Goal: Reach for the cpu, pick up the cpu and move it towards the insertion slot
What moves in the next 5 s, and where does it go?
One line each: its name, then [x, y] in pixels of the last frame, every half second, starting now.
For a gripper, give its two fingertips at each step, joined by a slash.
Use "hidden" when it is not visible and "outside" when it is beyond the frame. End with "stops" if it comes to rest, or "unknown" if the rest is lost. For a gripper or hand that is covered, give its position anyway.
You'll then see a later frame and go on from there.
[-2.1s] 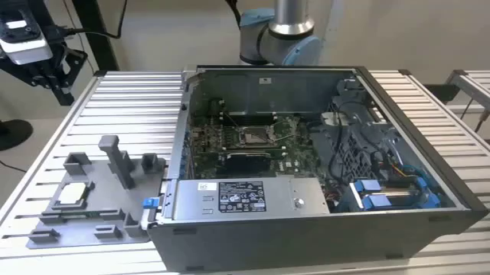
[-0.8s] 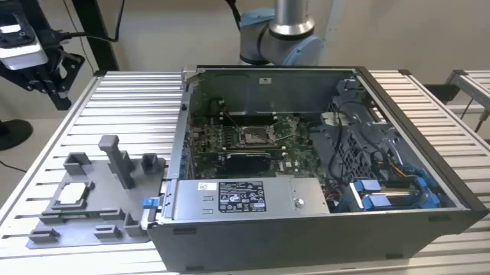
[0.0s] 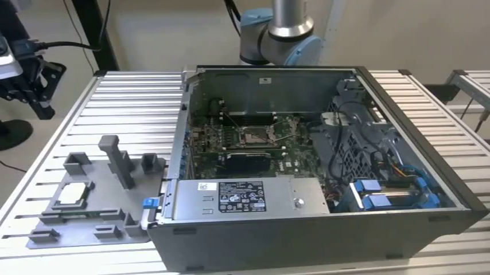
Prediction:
gripper: [47, 113]/[47, 113] [42, 116]/[42, 116] [41, 116]/[41, 116] [65, 110]/[7, 111] [64, 110]/[6, 111] [64, 110]/[5, 111] [64, 112]/[6, 112] [66, 116]/[8, 116] [67, 123]/[9, 123] [68, 127]/[12, 128] [71, 131]/[15, 132]

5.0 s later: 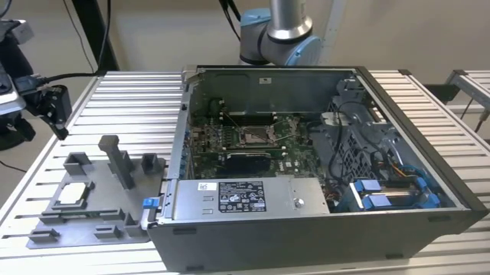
gripper: [71, 131]/[15, 132] [72, 135]/[18, 136] [74, 138]/[20, 139] [76, 141]/[22, 142] [77, 144]/[24, 145] [78, 146]/[26, 147] [78, 146]/[26, 147] [79, 148]/[27, 149] [81, 151]/[29, 153] [81, 158]/[30, 159] [81, 165]/[31, 166]

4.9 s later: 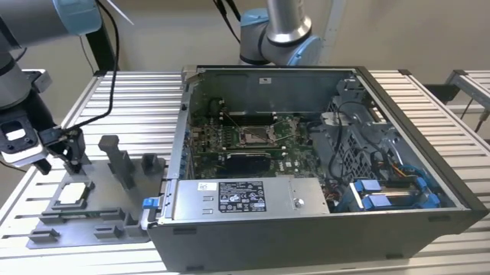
gripper: [81, 163]/[31, 165] [82, 170]/[31, 171] [83, 174]/[32, 176] [84, 177]/[34, 179] [86, 180]/[37, 182] [87, 183]/[38, 185] [87, 185]/[39, 188] [88, 188]/[41, 190] stops

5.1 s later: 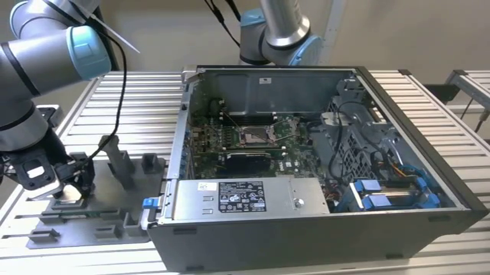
silver square CPU: [73, 193] [71, 192] [66, 186] [61, 181] [55, 175] [49, 168] [42, 160] [35, 152] [28, 142] [20, 131] [12, 120]
gripper: [89, 189]/[42, 191] [67, 192]/[67, 192] [63, 185]/[63, 185] [60, 182]/[60, 182] [55, 175]/[55, 175] [50, 168]/[50, 168] [45, 160]/[45, 160] [39, 152]/[39, 152] [32, 142]/[32, 142] [26, 133]/[26, 133] [18, 122]/[18, 122]

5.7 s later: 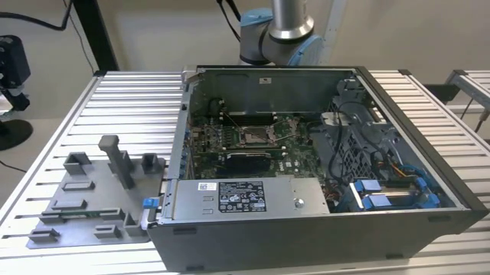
silver square CPU: [2, 105] [1, 104] [1, 103] [0, 103] [2, 102] [5, 101] [8, 99] [11, 98] [18, 98] [26, 98] [35, 98]
gripper: [7, 106]/[7, 106] [6, 104]/[6, 104] [6, 104]/[6, 104] [6, 104]/[6, 104] [6, 104]/[6, 104] [8, 102]/[8, 102] [12, 100]/[12, 100] [21, 100]/[21, 100] [31, 100]/[31, 100] [39, 100]/[39, 100] [49, 100]/[49, 100]

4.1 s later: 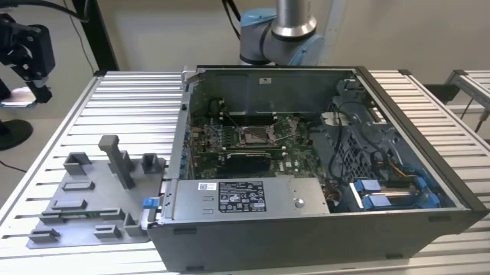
silver square CPU: [20, 98] [28, 98] [37, 98] [47, 97] [53, 97] [54, 97] [57, 97] [66, 97] [79, 96] [96, 96] [110, 96]
gripper: [33, 100]/[33, 100] [41, 100]/[41, 100] [51, 100]/[51, 100] [61, 100]/[61, 100] [68, 100]/[68, 100] [68, 100]/[68, 100] [70, 100]/[70, 100] [81, 100]/[81, 100] [96, 100]/[96, 100] [109, 100]/[109, 100] [123, 101]/[123, 101]

